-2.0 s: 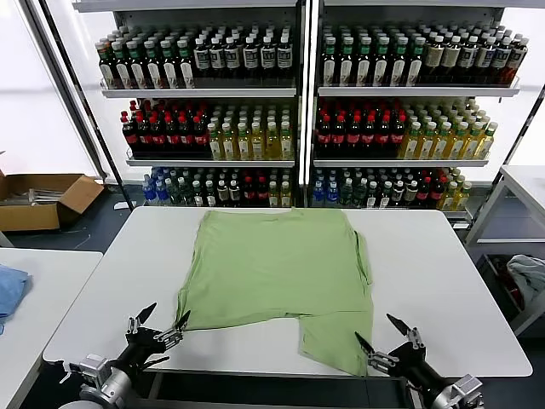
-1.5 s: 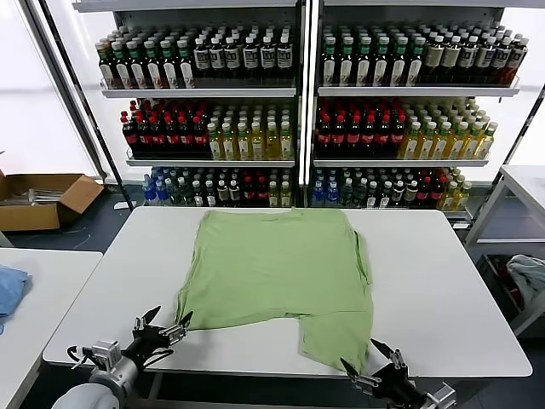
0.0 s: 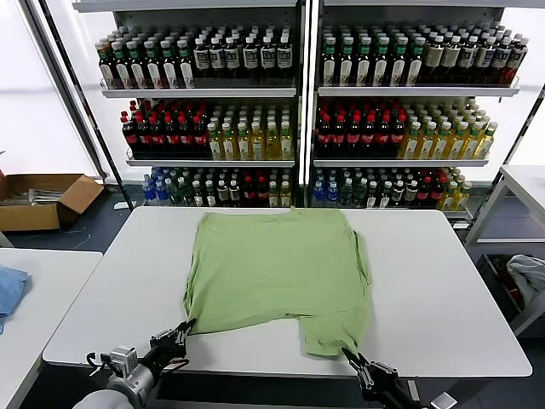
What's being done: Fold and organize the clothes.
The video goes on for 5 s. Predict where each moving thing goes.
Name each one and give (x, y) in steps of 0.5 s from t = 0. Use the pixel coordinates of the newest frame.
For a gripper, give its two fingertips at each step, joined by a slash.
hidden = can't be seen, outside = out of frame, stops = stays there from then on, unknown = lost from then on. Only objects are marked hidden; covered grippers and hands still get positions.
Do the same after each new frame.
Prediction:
green shirt: (282, 275) (281, 281) (282, 278) (281, 265) stops
robot's left gripper: (192, 319)/(194, 319) (183, 315)/(185, 315) (186, 302)/(188, 302) (193, 277)/(195, 277) (188, 270)/(193, 269) (171, 269)/(192, 266) (170, 283)/(199, 282) (171, 283)/(200, 283) (174, 286)/(202, 286) (183, 296)/(201, 296) (192, 296)/(194, 296)
robot's right gripper: (346, 346)/(344, 347) (356, 355)/(354, 356) (362, 309)/(360, 310) (360, 266)/(358, 267) (350, 257)/(343, 259) (373, 265)/(350, 270) (380, 280)/(352, 287) (381, 284)/(352, 291) (379, 291)/(350, 297) (365, 303)/(348, 307) (350, 308)/(347, 308)

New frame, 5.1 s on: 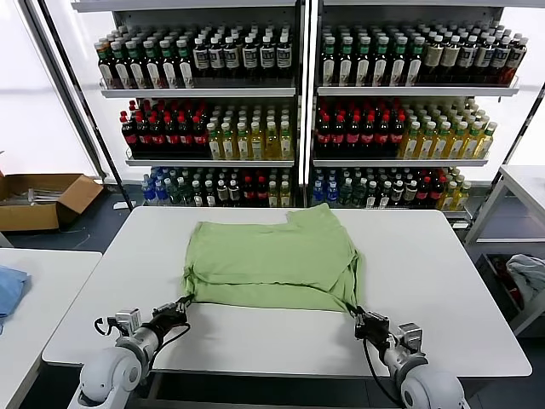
green shirt: (278, 264) (277, 273) (280, 296) (278, 305) stops
robot's left gripper: (192, 296)/(193, 296) (187, 303)/(189, 303) (185, 332)/(186, 332) (162, 333)/(174, 334) (149, 305)/(180, 308) (162, 274)/(190, 278) (172, 258)/(197, 260) (181, 259)/(206, 261) (190, 265)/(205, 266) (198, 268)/(200, 268) (192, 255)/(193, 256)
robot's right gripper: (350, 307)/(347, 308) (357, 314)/(354, 314) (370, 338)/(368, 338) (388, 327)/(370, 332) (394, 277)/(364, 286) (368, 241)/(343, 249) (350, 232)/(327, 238) (341, 236)/(318, 243) (326, 242)/(316, 245) (321, 240)/(319, 241) (326, 231)/(324, 231)

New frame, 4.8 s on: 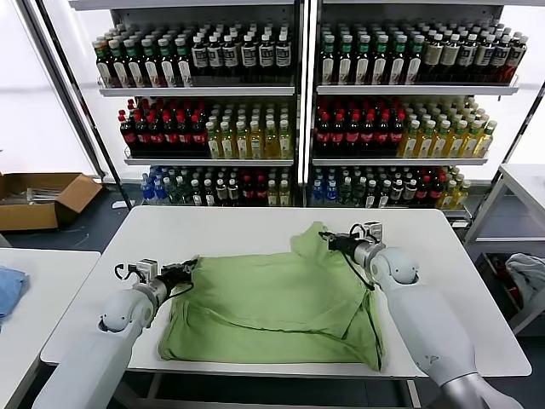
green shirt: (278, 306) (276, 304) (275, 319) (276, 325) (276, 327) (278, 327) (273, 327) (249, 322) (180, 308) (182, 305) (204, 310)
robot's left gripper: (195, 263)/(196, 263) (185, 250)/(187, 251) (184, 278)/(185, 278) (172, 301)/(180, 303) (152, 306)/(181, 309) (156, 325)/(189, 324) (172, 327)/(186, 327) (159, 309)/(161, 309) (83, 268)/(85, 268) (120, 247)/(123, 247) (187, 274)/(189, 275)
robot's right gripper: (322, 232)/(321, 232) (332, 238)/(331, 238) (347, 277)/(345, 278) (370, 293)/(360, 294) (416, 287)/(386, 291) (435, 287)/(403, 291) (437, 285)/(406, 287) (435, 281)/(404, 283) stops

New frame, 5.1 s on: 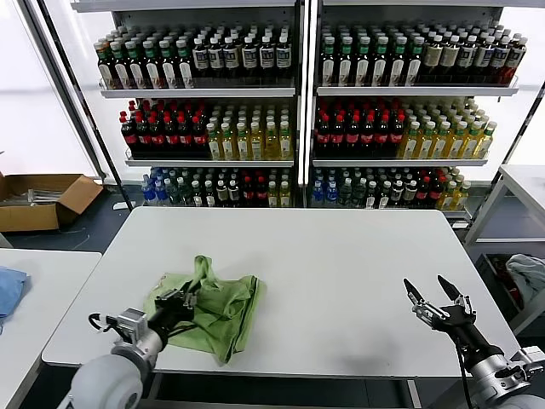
green shirt: (208, 312) (206, 313) (204, 313) (204, 314) (205, 314) (209, 314) (179, 306) (99, 285) (92, 276) (150, 278) (192, 281)
robot's left gripper: (197, 281)/(200, 282) (222, 299)/(243, 304) (166, 276)/(200, 279) (139, 289)/(171, 288) (143, 300)/(172, 297) (168, 305)/(180, 304) (157, 294)/(160, 294) (62, 261)/(65, 261) (54, 241)/(57, 240) (167, 260)/(170, 260) (248, 258)/(251, 258)
robot's right gripper: (436, 278)/(405, 280) (432, 279)/(400, 281) (427, 281)/(396, 284) (426, 282)/(395, 285) (424, 281)/(392, 284) (428, 279)/(396, 282) (423, 277)/(392, 281) (418, 277)/(387, 280) (421, 278)/(390, 282) (432, 283)/(399, 286) (434, 286)/(400, 289)

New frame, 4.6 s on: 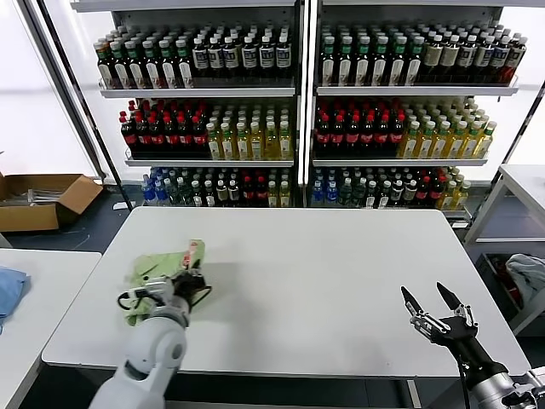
green shirt: (164, 279) (198, 281) (232, 283) (267, 285) (266, 285) (264, 285) (289, 288) (305, 290) stops
robot's left gripper: (188, 262)/(191, 261) (261, 258)/(264, 258) (286, 256)/(298, 254) (237, 245)/(265, 241) (198, 248)/(229, 243) (180, 249)/(211, 243) (171, 248)/(202, 241) (176, 249)/(207, 242) (173, 252)/(205, 244) (172, 260)/(204, 252) (153, 250)/(187, 246)
robot's right gripper: (435, 284)/(402, 287) (431, 285)/(397, 289) (402, 288)/(369, 293) (368, 286)/(339, 290) (328, 290)/(301, 294) (305, 286)/(294, 289) (326, 288)/(324, 289) (358, 283)/(348, 286) (351, 274)/(325, 281) (348, 275)/(320, 282) (403, 245)/(371, 253)

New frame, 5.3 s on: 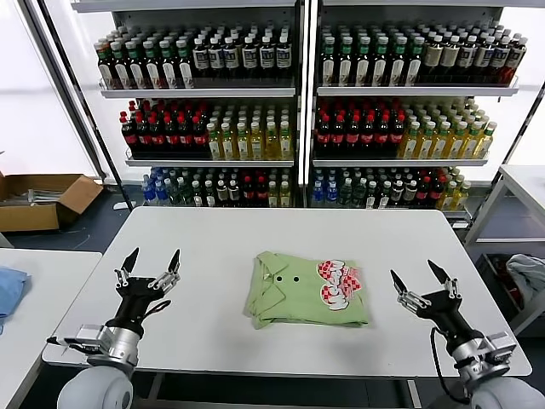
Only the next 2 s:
robot's left gripper: (141, 247)/(179, 247) (138, 258)/(177, 264) (130, 269)/(171, 276) (131, 273)/(172, 280) (134, 275)/(175, 282)
robot's right gripper: (425, 258)/(390, 267) (430, 285)/(394, 293) (421, 295)/(386, 304) (419, 303)/(384, 311) (421, 305)/(385, 313)

